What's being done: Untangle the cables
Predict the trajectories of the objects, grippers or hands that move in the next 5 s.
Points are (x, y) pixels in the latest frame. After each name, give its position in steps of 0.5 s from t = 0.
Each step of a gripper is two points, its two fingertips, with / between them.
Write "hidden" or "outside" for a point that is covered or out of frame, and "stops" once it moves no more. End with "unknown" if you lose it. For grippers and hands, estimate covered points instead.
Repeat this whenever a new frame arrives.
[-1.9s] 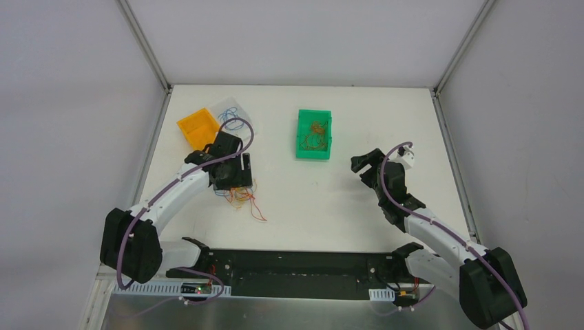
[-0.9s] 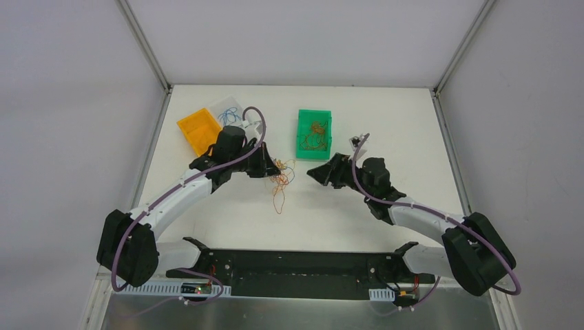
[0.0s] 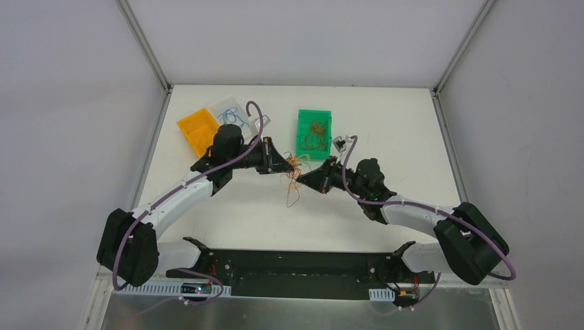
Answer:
red-orange cable: (294, 177) (299, 189) (299, 192) (299, 195) (297, 177) (346, 169) (358, 159) (336, 141) (323, 128) (319, 131) (317, 135)
blue cable: (295, 167) (304, 185) (302, 187) (303, 191) (271, 175) (221, 183) (206, 193) (231, 184) (243, 186) stops
yellow cable: (294, 167) (300, 179) (299, 184) (298, 189) (265, 175) (219, 177) (205, 185) (229, 182) (240, 185) stops
yellow cable: (294, 171) (302, 186) (302, 190) (301, 194) (270, 181) (224, 188) (211, 197) (232, 196) (242, 200) stops
robot's left gripper: (294, 167)/(294, 167) (275, 164)/(289, 165) (278, 171)/(297, 172) (287, 175)/(301, 172) (261, 163)/(261, 163) (211, 170)/(211, 170) (185, 183)/(186, 182) (220, 173)/(220, 172) (230, 174)/(231, 174) stops
robot's right gripper: (297, 178)/(297, 178) (298, 179)/(298, 179) (297, 182)/(297, 182) (297, 183)/(297, 183) (312, 169)/(312, 169) (360, 159)/(360, 159) (371, 163)/(371, 163) (346, 133)/(346, 133) (331, 115)/(331, 115) (327, 114)/(327, 114) (324, 122)/(324, 122)

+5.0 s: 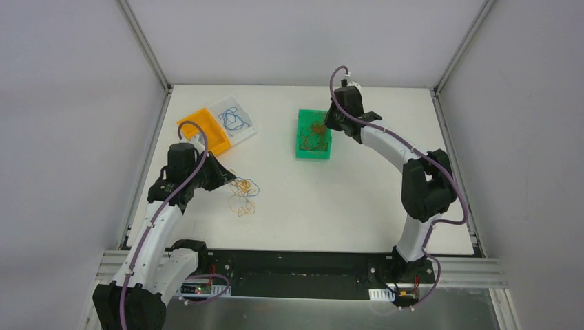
blue cable: (245, 189) (248, 189) (251, 190) (258, 192) (275, 195) (288, 200) (288, 205) (288, 205) (288, 205) (289, 205) (307, 192)
yellow cable: (243, 187) (245, 186) (246, 187) (253, 188) (269, 191) (283, 195) (281, 201) (280, 202) (280, 202) (277, 199) (270, 190)
yellow cable: (244, 202) (245, 202) (246, 203) (252, 205) (266, 207) (278, 211) (276, 214) (274, 214) (273, 214) (273, 211) (280, 199)
robot's left gripper: (234, 176)/(234, 175) (236, 175)/(237, 175) (239, 176)/(239, 176) (244, 177)/(245, 176) (265, 178)/(265, 178) (285, 183)/(285, 183) (270, 179)/(289, 179) (262, 195)/(279, 195) (263, 204)/(277, 204) (271, 199)/(274, 199) (260, 193)/(261, 193)
robot's right gripper: (326, 121)/(326, 121) (323, 130)/(323, 130) (318, 127)/(319, 127) (313, 114)/(327, 115) (318, 137)/(335, 137) (319, 172)/(334, 172) (312, 171)/(325, 171) (294, 187)/(305, 185) (293, 203)/(303, 203) (292, 202)/(293, 202) (307, 192)/(307, 192)

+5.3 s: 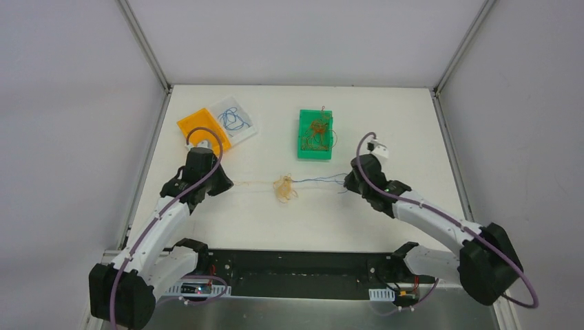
blue cable: (324, 181) (358, 178) (354, 178) (346, 179) (339, 180) stops
yellow cable: (265, 184) (220, 173) (222, 189) (211, 159) (199, 132) (193, 124) (191, 117) (190, 110) (198, 123) (203, 137) (203, 138)
yellow cable: (286, 190) (330, 182) (329, 181) (326, 181) (323, 181) (322, 181) stops
robot's left gripper: (230, 182)/(230, 182) (214, 186)/(214, 185) (226, 183)/(226, 183) (228, 151)/(229, 151) (198, 111)/(199, 111) (188, 122)/(189, 122) (179, 108)/(179, 108) (179, 97)/(179, 97) (192, 106)/(192, 106) (203, 142)/(204, 141) (208, 132)/(230, 119)
robot's right gripper: (347, 178)/(347, 178) (377, 176)/(377, 176) (370, 178)/(370, 178) (355, 181)/(355, 181) (350, 182)/(350, 182) (349, 177)/(349, 177) (350, 178)/(350, 178) (350, 176)/(350, 176) (351, 176)/(351, 176) (352, 177)/(352, 177) (341, 180)/(341, 180)

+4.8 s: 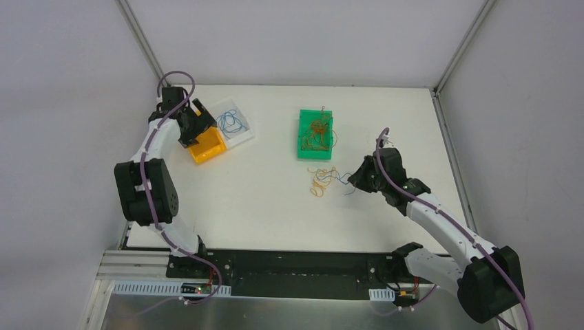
yellow cable: (321, 181) (312, 183) (313, 183) (313, 183) (301, 186) (295, 187) (293, 185) (287, 186) (259, 175) (231, 164) (206, 153)
robot's left gripper: (198, 140)/(216, 125) (246, 154)/(270, 150) (283, 181)/(303, 184) (305, 186)/(307, 186) (289, 187)/(289, 187) (283, 188)/(284, 189) (281, 186)/(281, 186) (271, 186)/(271, 186) (247, 181)/(248, 181) (236, 176)/(237, 176) (197, 141)/(197, 141)
robot's right gripper: (349, 179)/(349, 179) (335, 169)/(335, 169) (335, 170)/(335, 170) (339, 167)/(339, 167) (357, 172)/(357, 172) (357, 173)/(357, 173) (361, 168)/(361, 168) (375, 171)/(375, 171) (383, 176)/(383, 176) (368, 176)/(368, 176) (360, 172)/(360, 172)

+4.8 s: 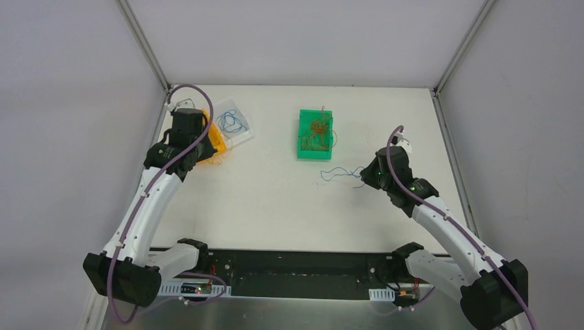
blue cable: (345, 175) (340, 171) (339, 170) (338, 170) (336, 170) (326, 173) (282, 153) (238, 119) (228, 120) stops
yellow cable: (213, 157) (194, 145) (184, 139) (191, 133) (198, 135) stops
robot's left gripper: (207, 148)/(208, 148) (186, 133)/(186, 133) (174, 129)/(175, 129) (180, 121)/(180, 121) (194, 129)/(194, 129) (187, 131)/(199, 118) (188, 134)/(205, 117) (188, 148)/(208, 132) (187, 151)/(208, 137) (189, 152)/(210, 138) (208, 154)/(230, 142)
robot's right gripper: (363, 172)/(363, 172) (357, 167)/(357, 167) (356, 167)/(356, 167) (356, 167)/(356, 167) (354, 166)/(354, 166) (344, 169)/(344, 169) (298, 143)/(298, 143) (252, 107)/(252, 107) (237, 125)/(240, 125) (232, 121)/(249, 120) (269, 117)/(294, 116)

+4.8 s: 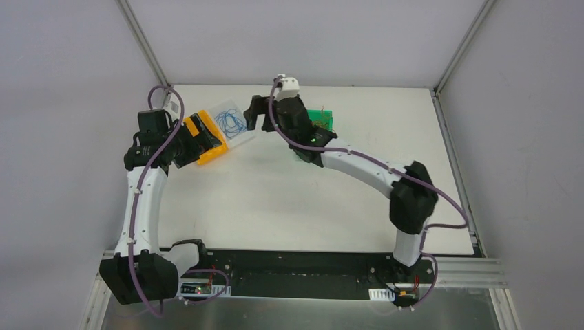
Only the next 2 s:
robot's left gripper: (199, 155)/(221, 141) (217, 156)/(239, 146) (218, 176)/(239, 165) (221, 187)/(240, 177) (208, 178)/(230, 168)
robot's right gripper: (246, 113)/(272, 110) (315, 131)/(338, 134) (355, 152)/(377, 158) (363, 172)/(385, 180) (375, 172)/(398, 182)

